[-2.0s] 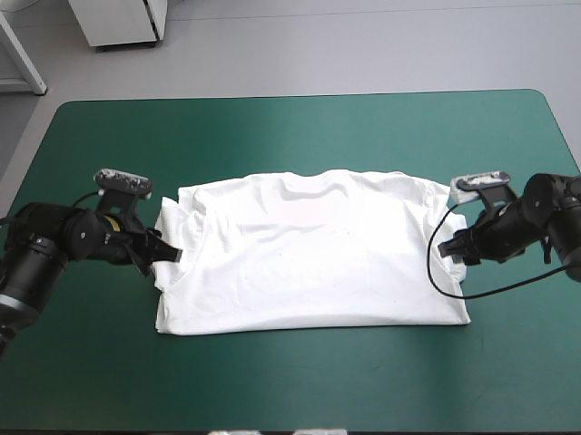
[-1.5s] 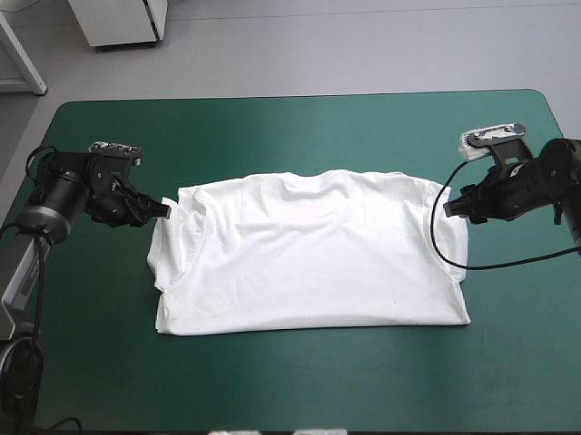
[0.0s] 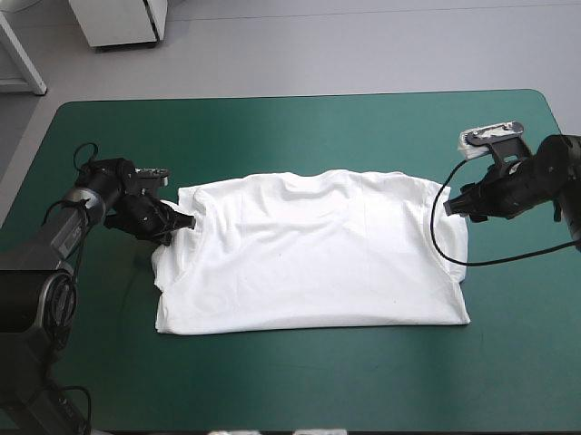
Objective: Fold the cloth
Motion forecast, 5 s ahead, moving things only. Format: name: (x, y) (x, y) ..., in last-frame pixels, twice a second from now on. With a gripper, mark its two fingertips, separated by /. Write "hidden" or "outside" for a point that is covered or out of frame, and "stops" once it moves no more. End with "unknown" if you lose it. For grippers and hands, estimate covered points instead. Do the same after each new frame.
left gripper: (169, 239)/(166, 244) (184, 237)/(180, 241) (210, 246)/(206, 250) (220, 229)/(210, 235) (215, 212)/(201, 221) (212, 209)/(197, 220) (210, 211)/(195, 222) (208, 212)/(193, 223) (204, 213)/(190, 225) (187, 215)/(173, 226) (171, 276)/(156, 290)
right gripper: (467, 209)/(475, 222) (467, 209)/(475, 222) (470, 208)/(478, 221) (463, 209)/(470, 222) (451, 222)/(456, 235) (446, 223)/(450, 233) (442, 218)/(445, 225) (429, 224)/(431, 229) (414, 228)/(417, 234) (413, 214)/(417, 226) (448, 244)/(455, 257)

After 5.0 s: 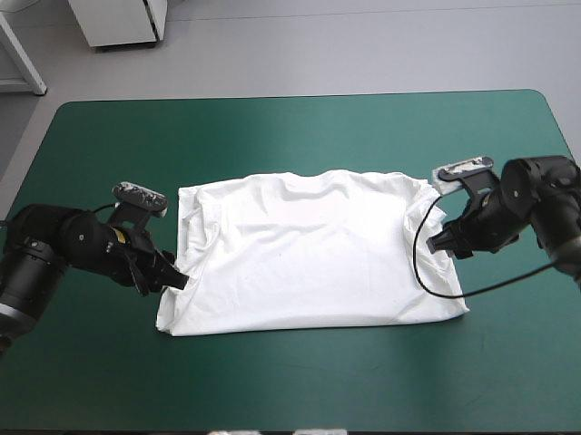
white cloth shirt: (311, 253) (311, 253) (311, 253) (311, 253) (311, 253) (311, 253) (310, 251) (311, 235) (311, 216) stops
left gripper: (171, 276)/(156, 290) (177, 306)/(162, 325) (178, 309)/(168, 323) (180, 311)/(173, 320) (181, 313)/(176, 318) (179, 310)/(174, 316) (171, 299)/(166, 305) (165, 258)/(161, 263) (182, 214)/(179, 218) (194, 210)/(190, 214) (190, 199)/(180, 205)
right gripper: (448, 244)/(456, 257) (471, 276)/(479, 290) (463, 284)/(470, 299) (454, 292)/(461, 307) (447, 301)/(452, 312) (446, 304)/(448, 310) (454, 291)/(456, 296) (459, 242)/(462, 248) (440, 194)/(443, 199) (430, 192)/(433, 197) (437, 181)/(443, 190)

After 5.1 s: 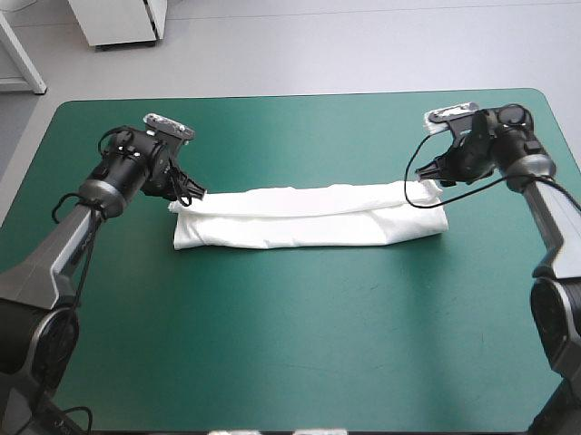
white cloth shirt: (310, 217) (310, 217) (310, 217) (310, 217) (310, 217) (310, 217) (308, 214) (304, 211) (291, 207) (277, 202) (263, 203)
left gripper: (188, 195)/(175, 201) (217, 187)/(202, 193) (279, 208)/(269, 214) (300, 218)/(295, 223) (300, 218)/(295, 223) (300, 218)/(295, 223) (300, 218)/(295, 223) (287, 211)/(282, 216) (224, 178)/(218, 184) (160, 144)/(154, 151) (124, 127)/(117, 134)
right gripper: (440, 176)/(448, 187) (491, 157)/(499, 169) (496, 197)/(502, 210) (442, 192)/(445, 206) (434, 194)/(434, 210) (420, 201)/(419, 207) (415, 191)/(414, 197) (403, 180)/(402, 187) (366, 168)/(366, 174) (330, 155)/(331, 161) (286, 161)/(287, 168)

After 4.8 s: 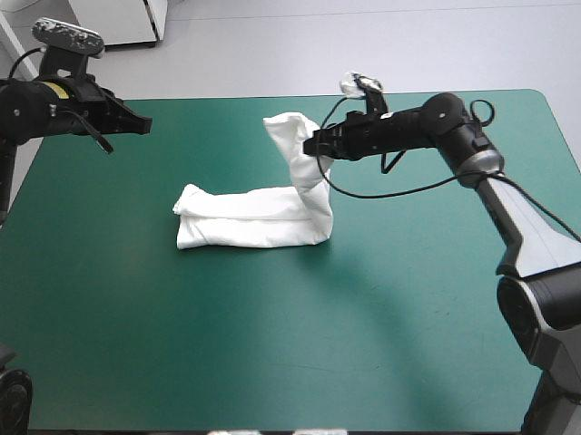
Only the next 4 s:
white cloth shirt: (270, 199) (255, 208) (245, 214) (245, 214) (245, 214) (245, 214) (241, 215) (278, 205) (324, 193)
left gripper: (124, 125)/(117, 132) (123, 129)/(116, 136) (122, 133)/(115, 140) (115, 144)/(108, 152) (108, 161)/(100, 169) stops
right gripper: (310, 148)/(310, 154) (255, 179)/(256, 185) (219, 196)/(223, 203) (253, 174)/(261, 184) (309, 168)/(314, 179) (305, 192)/(307, 206) (294, 210)/(295, 218) (328, 205)/(329, 211) (373, 193)/(375, 199)

